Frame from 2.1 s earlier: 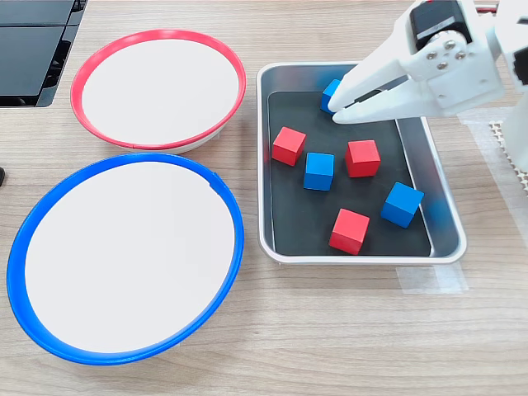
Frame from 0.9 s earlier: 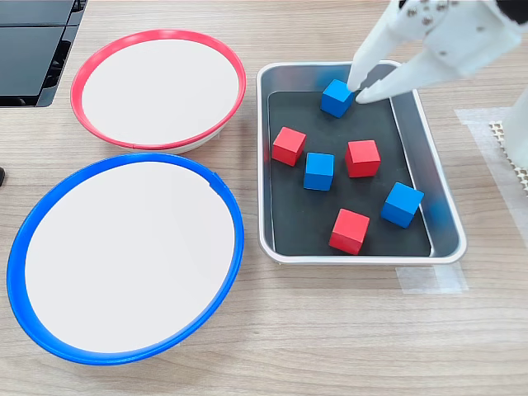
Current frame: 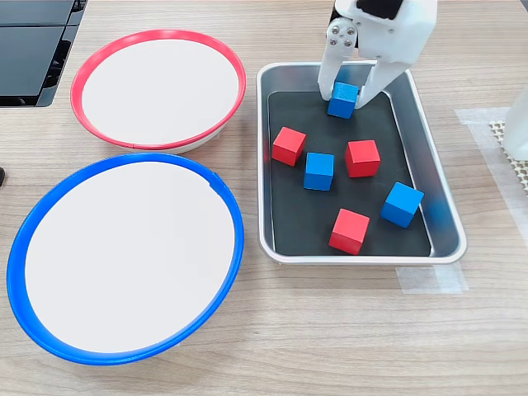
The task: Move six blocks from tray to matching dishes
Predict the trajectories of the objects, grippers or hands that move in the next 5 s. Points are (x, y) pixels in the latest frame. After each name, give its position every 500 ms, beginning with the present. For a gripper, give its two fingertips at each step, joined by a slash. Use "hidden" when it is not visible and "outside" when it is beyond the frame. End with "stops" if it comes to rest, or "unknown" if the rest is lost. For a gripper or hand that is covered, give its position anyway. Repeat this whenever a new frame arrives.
blue block: (342, 101) (225, 111) (128, 242) (108, 272) (108, 272) (108, 272) (108, 272) (108, 272) (108, 272) (108, 272) (101, 274)
blue block: (318, 172) (318, 172) (318, 172) (318, 172) (318, 172) (318, 172) (318, 172) (318, 172) (300, 166) (252, 153) (163, 204)
red block: (289, 146) (289, 146) (289, 146) (289, 146) (294, 136) (273, 105) (180, 76) (167, 109) stops
gripper: (347, 111)/(338, 108) (236, 120)/(235, 119) (178, 230)/(135, 241) (308, 122)/(295, 134) (306, 132)/(292, 152) (324, 110)/(323, 111) (148, 74)/(133, 72) (299, 104)/(297, 104) (345, 155)/(311, 156) (327, 164)/(325, 164) (175, 218)/(138, 222)

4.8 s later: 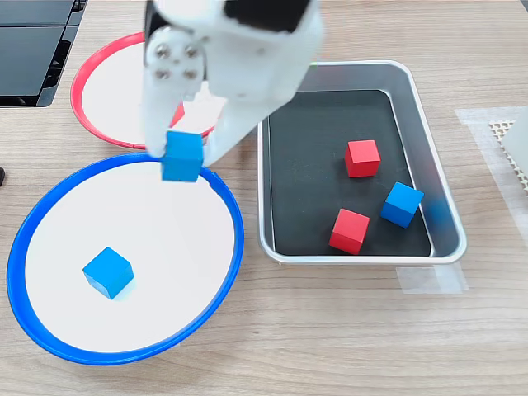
blue block: (108, 272) (95, 276) stops
blue block: (182, 157) (144, 251) stops
red block: (362, 158) (363, 158) (366, 158) (387, 180) (387, 180) (389, 178) (236, 67) (155, 130) (159, 120) stops
gripper: (192, 175)/(190, 175) (283, 156)/(272, 158) (388, 129)/(356, 135) (379, 155)/(378, 155) (374, 129)/(345, 148) (395, 173)/(383, 186) (237, 81)/(235, 81) (196, 91)/(167, 90) (342, 180)/(325, 184) (378, 215)/(346, 213) (362, 241)/(352, 240)

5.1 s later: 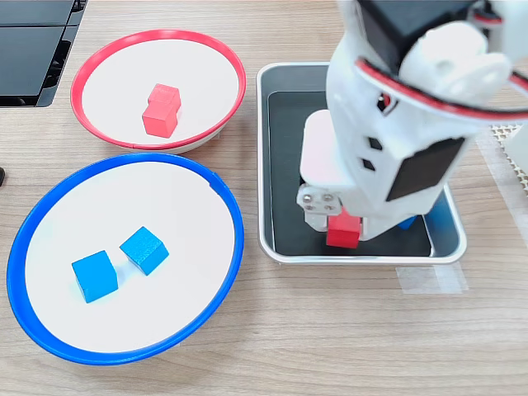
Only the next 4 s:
blue block: (95, 276) (95, 276) (95, 276) (95, 276) (95, 276) (95, 276) (95, 276) (98, 270) (101, 263)
blue block: (404, 206) (404, 206) (404, 206) (404, 206) (331, 201) (259, 196) (186, 191) (154, 240) (122, 289)
red block: (344, 227) (291, 183) (238, 138) (186, 94) hidden hidden hidden hidden (186, 94)
gripper: (355, 237)/(351, 236) (137, 160)/(135, 160) (197, 94)/(174, 82) (351, 131)/(349, 132) (404, 176)/(386, 198) (411, 193)/(409, 197) (202, 196)/(195, 199) (180, 160)/(175, 160) (279, 66)/(279, 66)

